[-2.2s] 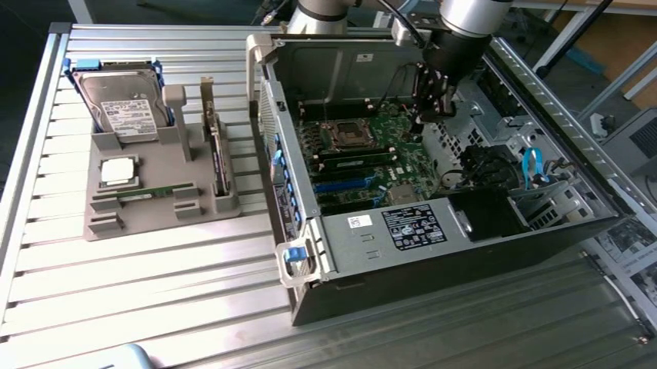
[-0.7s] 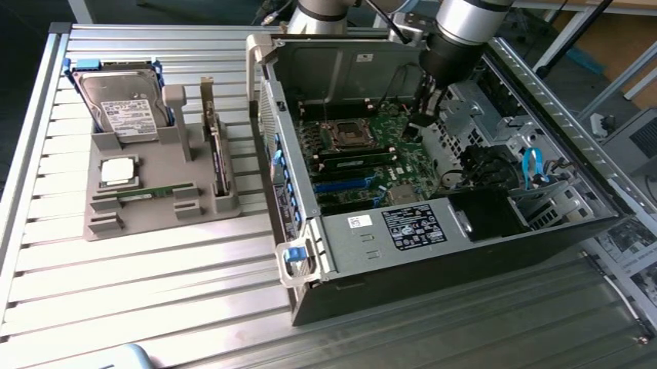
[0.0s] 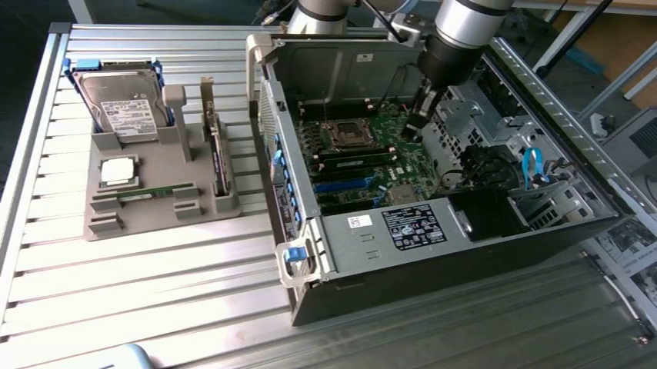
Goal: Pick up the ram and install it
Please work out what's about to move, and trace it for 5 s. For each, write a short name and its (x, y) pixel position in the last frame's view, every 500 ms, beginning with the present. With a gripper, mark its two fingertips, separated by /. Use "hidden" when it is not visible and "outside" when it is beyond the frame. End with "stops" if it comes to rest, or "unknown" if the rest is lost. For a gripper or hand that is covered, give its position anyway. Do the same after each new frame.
gripper: (408, 135)/(408, 135) (407, 136)/(407, 137) (406, 138)/(405, 138) (404, 139)/(404, 139) (403, 139)/(403, 140) (401, 141)/(401, 141) (400, 142)/(400, 142) stops

